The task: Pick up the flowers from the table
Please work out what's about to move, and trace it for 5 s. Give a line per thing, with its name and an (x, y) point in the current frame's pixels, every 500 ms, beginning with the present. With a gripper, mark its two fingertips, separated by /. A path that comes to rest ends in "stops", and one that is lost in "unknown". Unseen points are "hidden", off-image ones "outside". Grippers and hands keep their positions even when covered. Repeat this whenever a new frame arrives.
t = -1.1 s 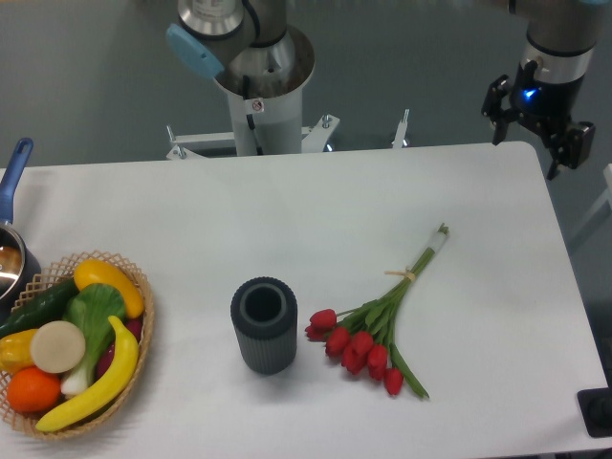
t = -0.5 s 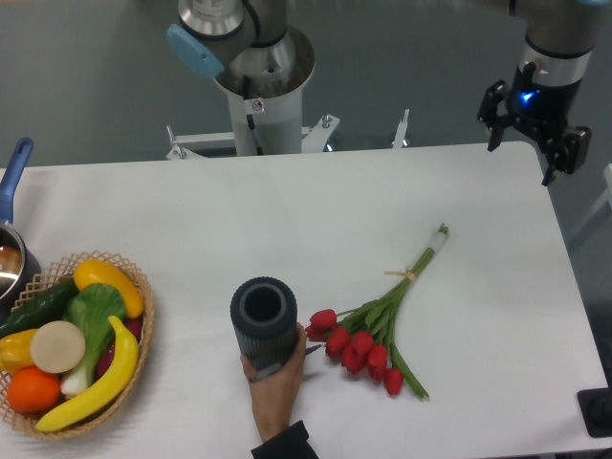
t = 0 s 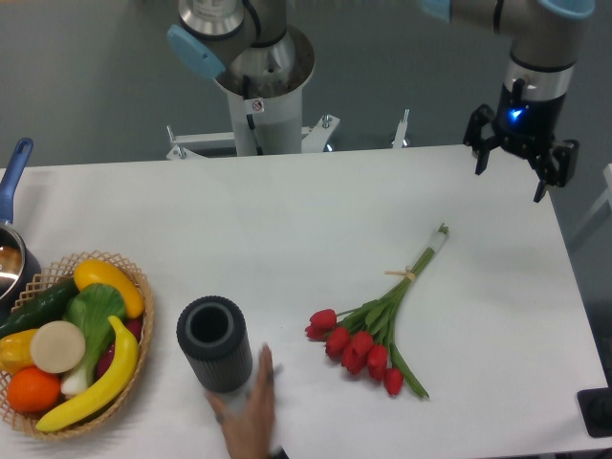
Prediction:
gripper: (535, 198)/(481, 174) (514, 215)/(458, 194) (489, 255)/(431, 239) (474, 273)/(419, 255) (456, 285)/(406, 263) (433, 293)/(389, 266) (417, 304)/(374, 276) (404, 315)/(364, 286) (401, 315)/(361, 286) (393, 312)/(368, 294) (388, 307)/(372, 298)

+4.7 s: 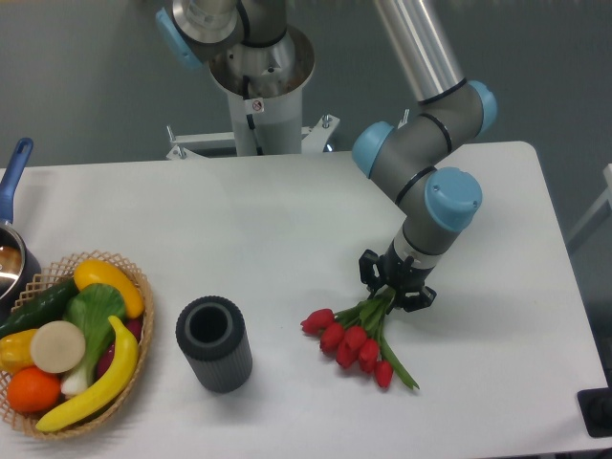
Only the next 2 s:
bunch of red tulips: (372, 318) (376, 318) (395, 315) (429, 300) (447, 292)
gripper: (390, 309)/(370, 296) (388, 307)/(373, 299) (410, 301)/(393, 292) (444, 285)/(424, 278) (472, 279)/(450, 271)

